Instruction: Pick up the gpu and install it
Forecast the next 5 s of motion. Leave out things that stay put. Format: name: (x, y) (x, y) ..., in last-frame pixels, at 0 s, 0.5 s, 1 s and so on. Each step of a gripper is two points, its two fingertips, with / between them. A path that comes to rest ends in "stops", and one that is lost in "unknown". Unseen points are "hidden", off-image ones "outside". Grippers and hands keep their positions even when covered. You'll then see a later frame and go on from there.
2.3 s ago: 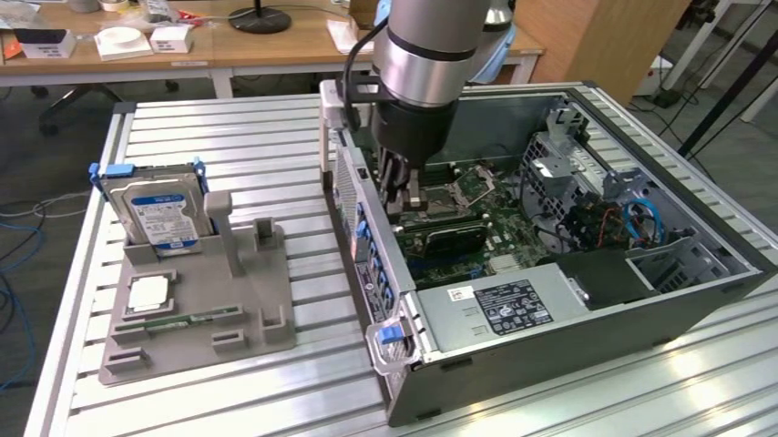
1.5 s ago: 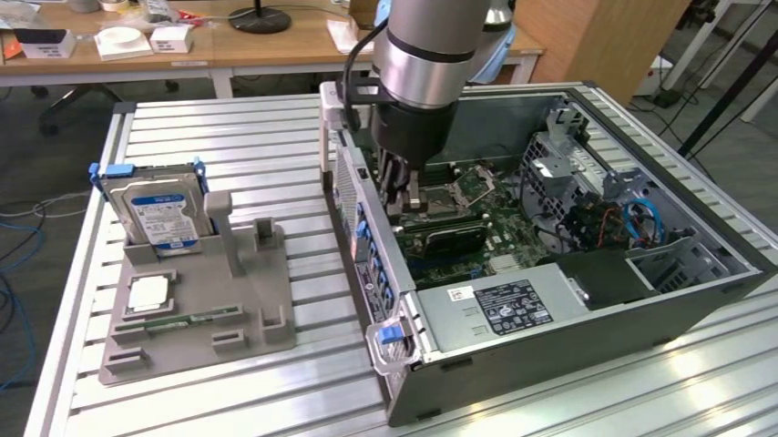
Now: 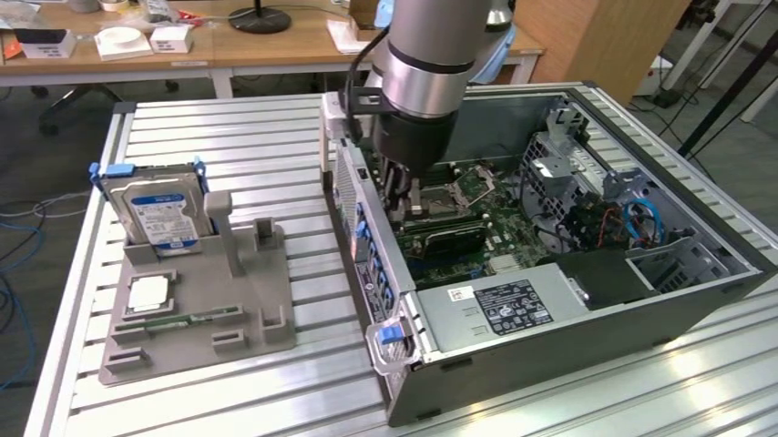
black robot gripper: (395, 226)/(416, 215) (406, 226)/(432, 213) (418, 225)/(449, 212) (432, 225)/(465, 212) (444, 225)/(477, 213) (451, 228)/(484, 215) (454, 231)/(487, 218) (457, 234)/(490, 220) (457, 233)/(490, 220) (458, 227)/(492, 214) (458, 223)/(494, 210)

